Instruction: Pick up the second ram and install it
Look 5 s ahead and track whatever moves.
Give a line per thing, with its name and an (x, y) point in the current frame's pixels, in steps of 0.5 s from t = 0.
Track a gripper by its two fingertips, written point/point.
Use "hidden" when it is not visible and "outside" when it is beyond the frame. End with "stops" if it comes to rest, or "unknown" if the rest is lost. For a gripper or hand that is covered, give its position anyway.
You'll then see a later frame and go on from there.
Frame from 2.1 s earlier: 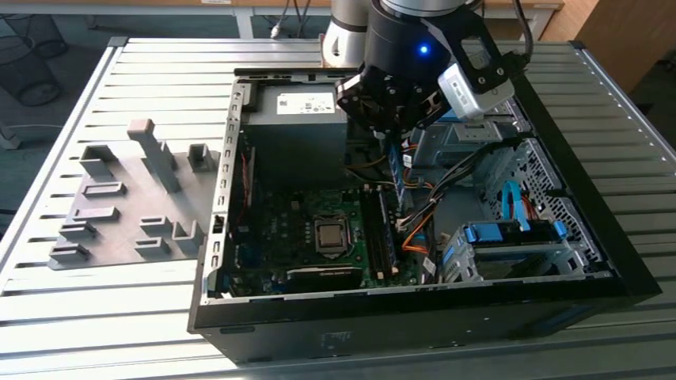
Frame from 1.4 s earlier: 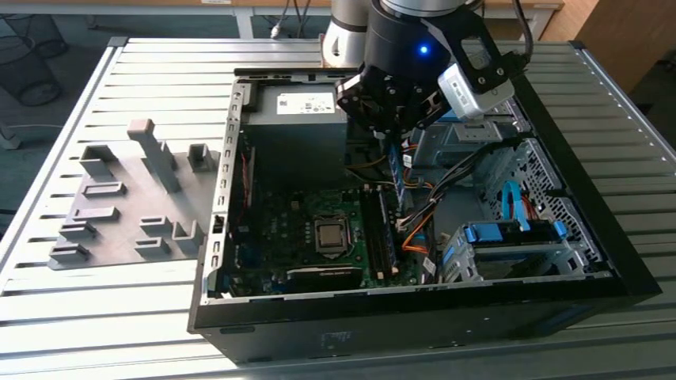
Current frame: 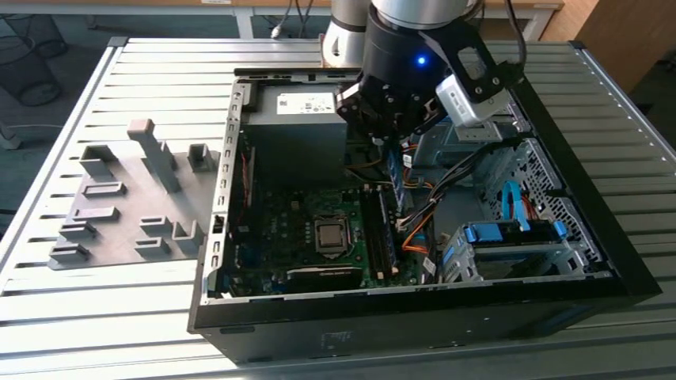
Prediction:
blue RAM stick: (392, 159) (390, 169) (389, 176) (389, 182) (387, 187) (385, 192) (384, 197) (383, 202) (381, 206) (380, 211) (380, 216)
gripper: (387, 158)/(384, 159) (386, 165)/(383, 166) (384, 171)/(381, 171) (384, 174)/(381, 174) (381, 178)/(378, 178) (380, 182)/(376, 182) (379, 186)/(376, 186) (378, 190)/(375, 190) (377, 194)/(374, 194) (376, 197)/(374, 197) (375, 202)/(372, 202)

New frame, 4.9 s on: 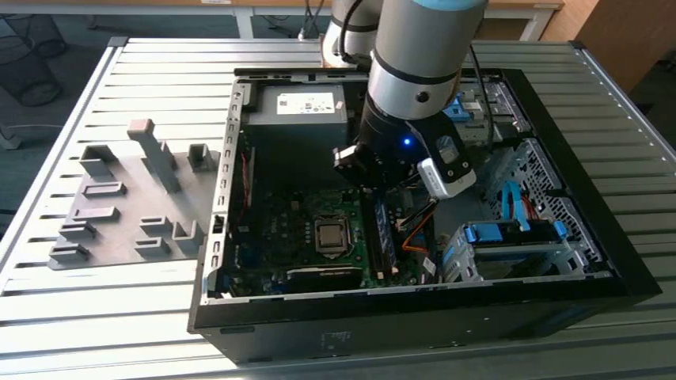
blue RAM stick: (380, 215) (380, 218) (380, 219) (379, 222) (378, 226) (377, 229) stops
gripper: (376, 201)/(373, 201) (375, 203)/(372, 203) (375, 204)/(372, 204) (375, 208)/(372, 208) (374, 215)/(371, 215) (374, 218)/(371, 218) stops

